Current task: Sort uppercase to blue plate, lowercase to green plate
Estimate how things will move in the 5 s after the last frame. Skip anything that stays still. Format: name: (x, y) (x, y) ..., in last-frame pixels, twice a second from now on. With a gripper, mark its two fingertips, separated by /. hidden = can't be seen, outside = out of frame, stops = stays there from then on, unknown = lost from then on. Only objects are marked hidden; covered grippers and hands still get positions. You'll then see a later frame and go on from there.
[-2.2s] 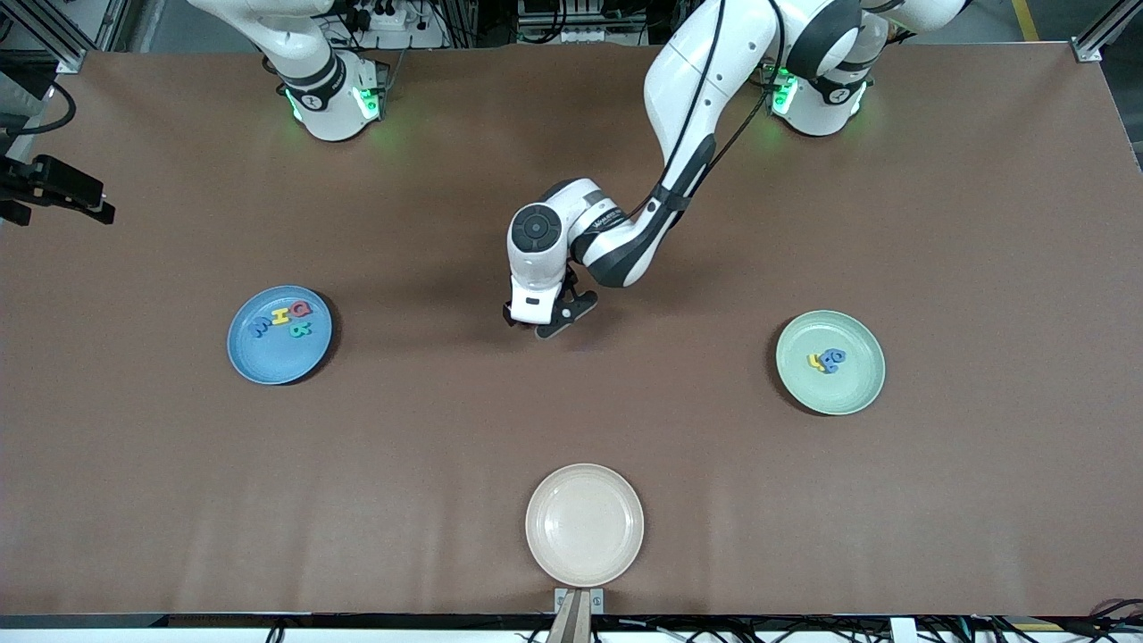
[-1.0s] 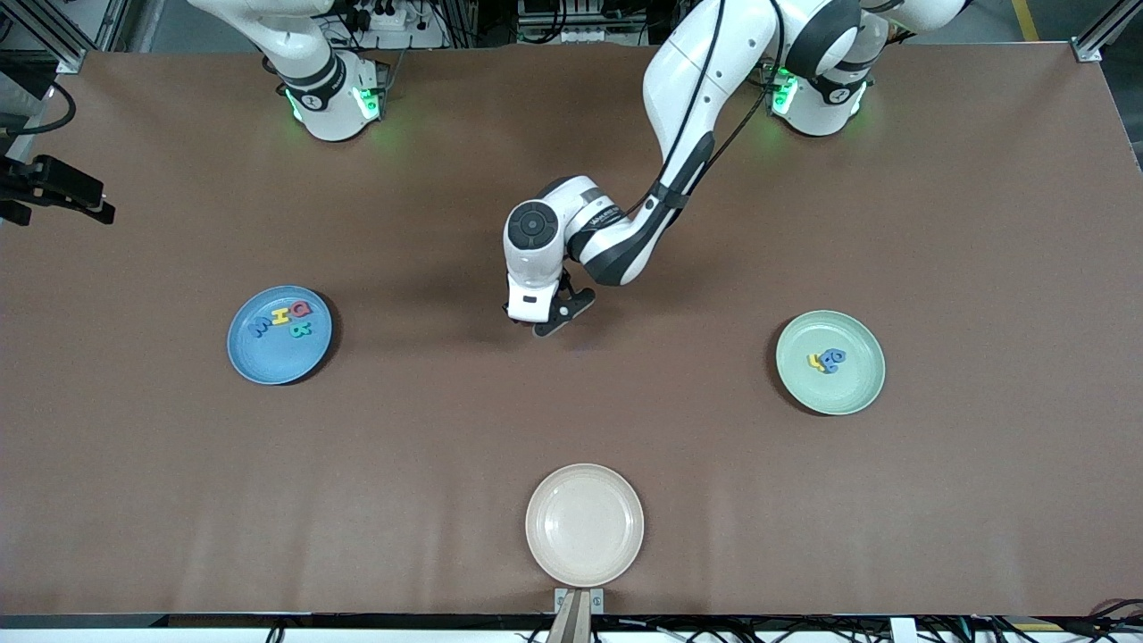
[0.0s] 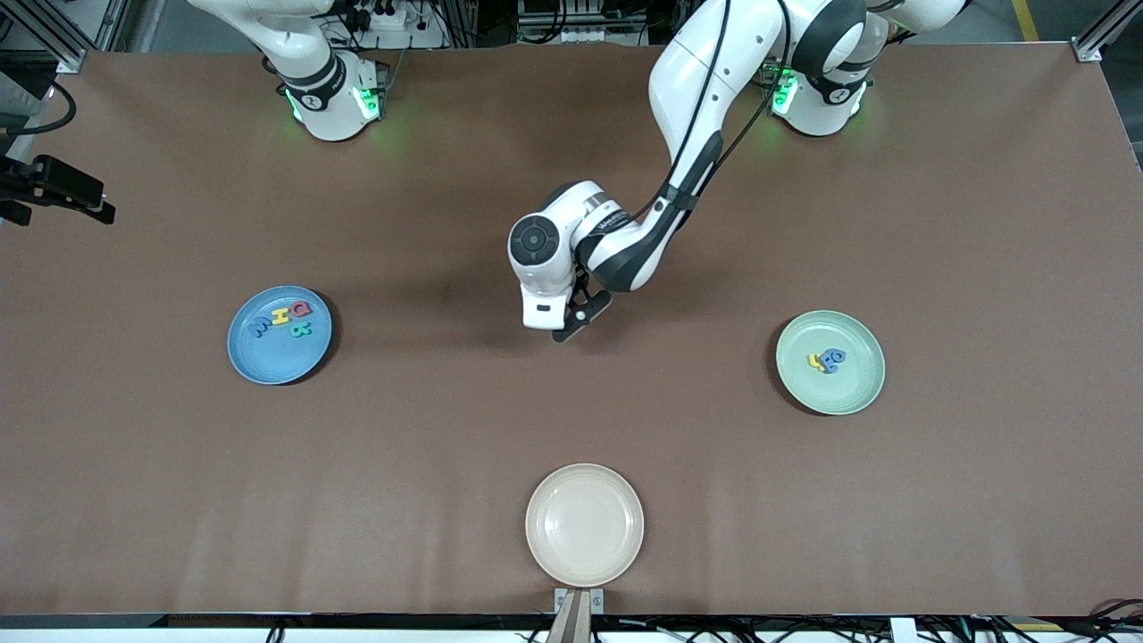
robot's left gripper: (552, 311)/(565, 301) (605, 331)/(616, 319) (668, 340)/(678, 327) (757, 346)/(768, 332) (834, 353)/(845, 340) (854, 364)/(880, 334) (903, 386)/(936, 348) (896, 372)/(934, 337) (945, 345)/(998, 320) (994, 289)/(1065, 276) (993, 221)/(1073, 219)

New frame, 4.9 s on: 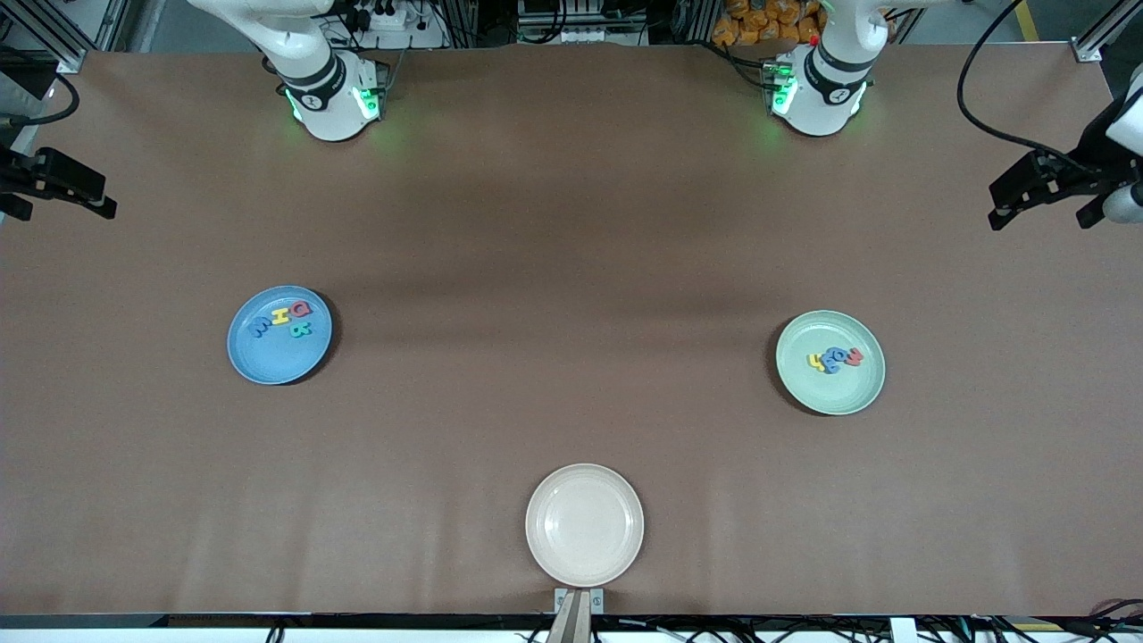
robot's left gripper: (994, 227)/(1075, 224) (997, 201)/(1078, 201) (995, 201)/(1077, 202) (997, 201)/(1078, 202) (997, 200)/(1079, 201) (998, 200)/(1079, 201) (1003, 213)/(1082, 211) (1002, 213)/(1081, 212) (981, 211)/(1061, 213) (989, 212)/(1068, 213) (991, 213)/(1071, 213)

